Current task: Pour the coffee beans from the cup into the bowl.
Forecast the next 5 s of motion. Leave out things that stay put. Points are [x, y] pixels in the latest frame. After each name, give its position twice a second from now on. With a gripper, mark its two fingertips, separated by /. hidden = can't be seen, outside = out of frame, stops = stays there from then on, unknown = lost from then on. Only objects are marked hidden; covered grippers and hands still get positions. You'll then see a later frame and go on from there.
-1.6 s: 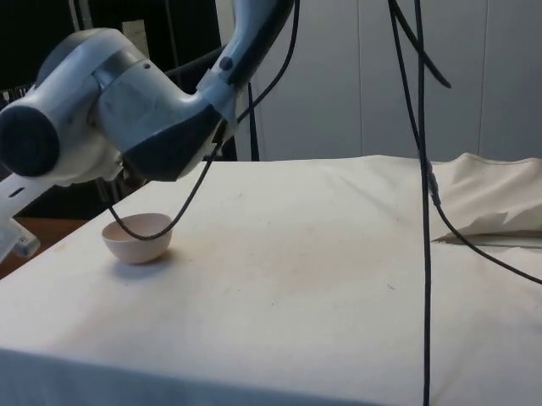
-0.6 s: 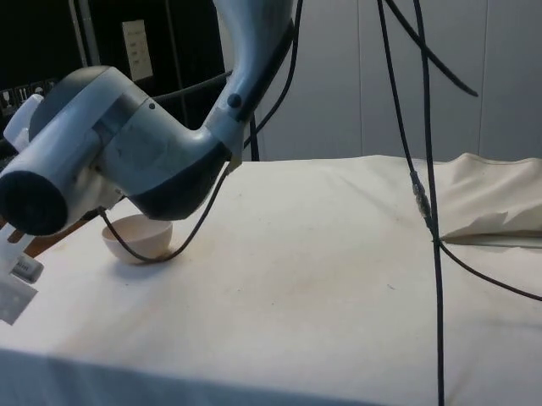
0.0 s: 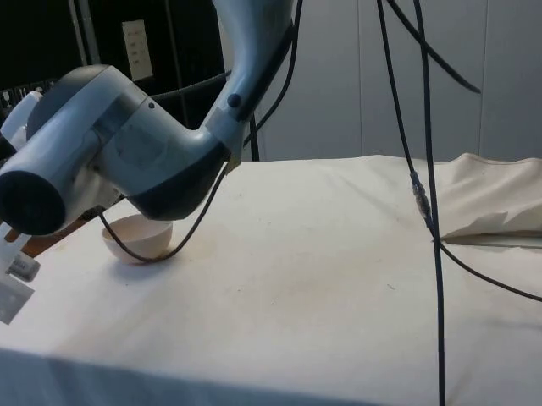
small brown cup: hidden hidden hidden hidden [148, 128] [152, 119] [157, 117] [159, 116] [161, 115] [164, 115] [166, 117]
robot gripper: [147, 174]/[125, 190] [147, 157]/[126, 173] [148, 140]/[128, 156] [151, 124]/[131, 140] [154, 111]/[134, 127] [158, 102]/[137, 118] [161, 99]/[141, 114] [163, 97]/[143, 112] [165, 96]/[145, 111] [167, 96]/[148, 111] [168, 98]/[150, 113]

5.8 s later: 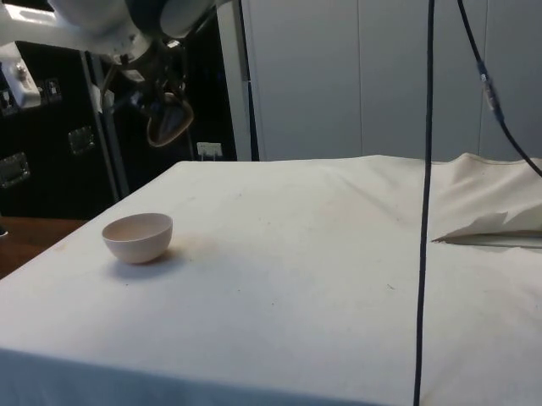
small brown cup: [169, 121] [172, 127] [176, 133] [180, 137] [182, 142] [186, 151] [191, 162] [198, 175] [212, 183] [228, 189] [243, 202]
robot gripper: [171, 101]/[154, 116] [175, 108]/[157, 121] [180, 114]/[160, 126] [184, 119]/[165, 129] [188, 125]/[168, 134] [192, 136]/[172, 142] [196, 148]/[177, 153] [202, 162]/[185, 165] [215, 170]/[199, 172] [229, 176]/[215, 177] [245, 189]/[232, 188]

